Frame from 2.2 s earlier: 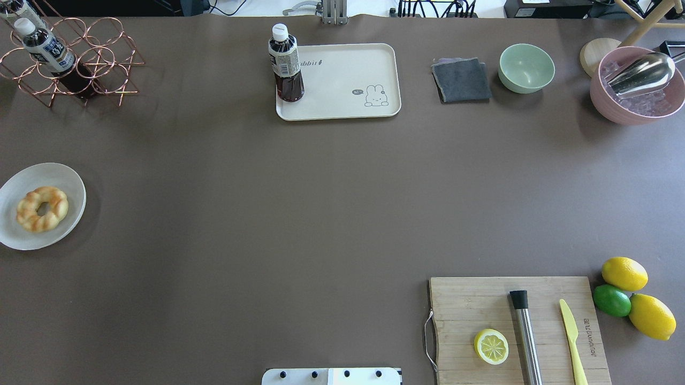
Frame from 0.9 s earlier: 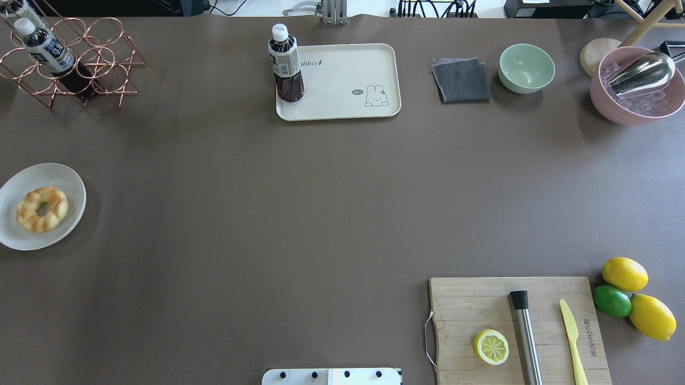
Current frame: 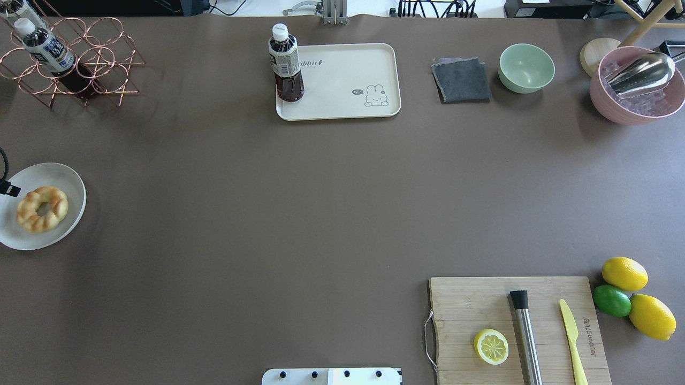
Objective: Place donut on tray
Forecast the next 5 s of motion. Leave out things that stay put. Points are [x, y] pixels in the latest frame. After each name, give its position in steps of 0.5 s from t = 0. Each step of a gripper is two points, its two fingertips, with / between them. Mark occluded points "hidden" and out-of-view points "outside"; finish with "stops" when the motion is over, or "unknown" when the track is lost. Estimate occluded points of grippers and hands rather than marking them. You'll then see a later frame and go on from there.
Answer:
white plate: [40, 206] [44, 207] [49, 208] [52, 209] [53, 209] [55, 211] [72, 209] [117, 203] [174, 198] [273, 201] [348, 210]
golden twisted donut: [42, 209] [47, 210] [51, 211] [55, 212] [55, 212] [57, 213] [74, 212] [118, 206] [173, 201] [269, 204] [342, 213]
robot's left gripper: outside/[16, 192] [7, 192]/[26, 198] [13, 190]/[30, 195] [8, 188]/[23, 193] [12, 189]/[24, 193] [18, 194]/[23, 195] [24, 197]/[24, 198] [66, 188]/[66, 189] [119, 191]/[119, 191] [221, 193]/[222, 193] [290, 204]/[291, 204]
robot's right gripper: outside outside outside outside outside outside outside outside [683, 140]/outside [628, 158]/[665, 165] [578, 164]/[617, 171]

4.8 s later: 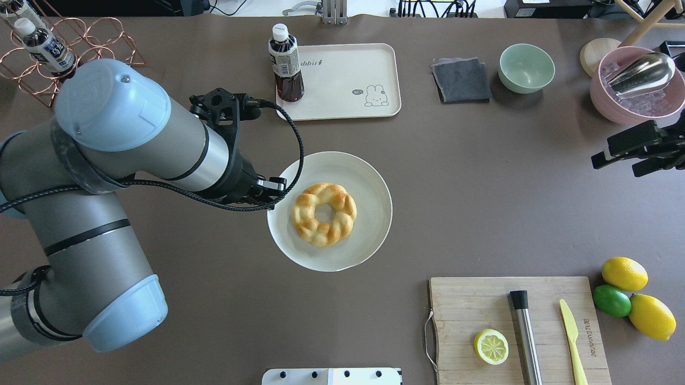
white plate: [330, 211] [386, 208] [411, 208] [426, 208] [434, 206] [435, 207] [435, 203] [431, 189] [427, 176] [415, 143] [388, 92]
golden twisted donut: [324, 214] [380, 210] [404, 210] [418, 209] [425, 208] [426, 209] [426, 203] [423, 187] [420, 170] [411, 137] [389, 86]
robot's left gripper: [270, 204]/[271, 204] [324, 202]/[325, 202] [354, 204]/[355, 204] [365, 202]/[366, 202] [368, 201]/[369, 201] [370, 201]/[371, 201] [371, 201]/[373, 201] [350, 200]/[385, 200] [308, 199]/[360, 199] [261, 203]/[312, 201] [229, 190]/[280, 185]
robot's right gripper: [595, 164]/[633, 171] [542, 162]/[582, 172] [494, 166]/[533, 177] [479, 183]/[507, 189] [475, 192]/[501, 197] [482, 196]/[490, 198] [484, 198]/[487, 198] [486, 199]/[489, 199] [486, 198]/[488, 199] [461, 156]/[463, 157] [424, 109]/[426, 111]

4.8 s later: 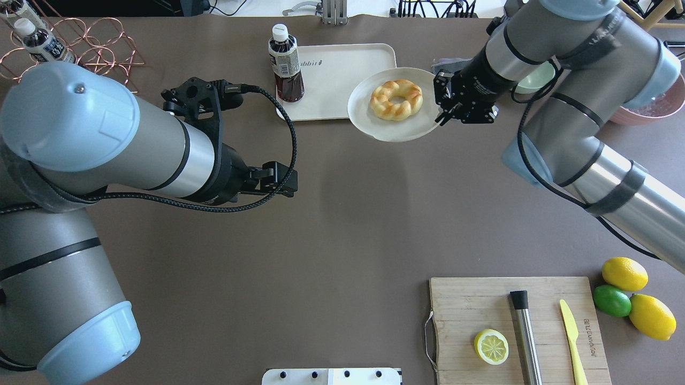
white plate: [396, 105] [371, 73] [354, 72] stops
golden twisted donut: [396, 99] [375, 66] [362, 65] [360, 66] stops
robot's left gripper: [239, 195]/[290, 191] [215, 186]/[266, 181] [209, 178]/[258, 174] [207, 176]/[256, 172] [203, 177]/[253, 173] [146, 146]/[197, 153] [44, 107]/[94, 119] outside/[14, 120] outside outside outside
robot's right gripper: [438, 123]/[440, 125] [404, 94]/[405, 96] [378, 98]/[379, 100] [370, 99]/[370, 100] [358, 91]/[367, 109] [400, 84]/[431, 108] [520, 81]/[558, 94] [669, 78]/outside outside outside outside

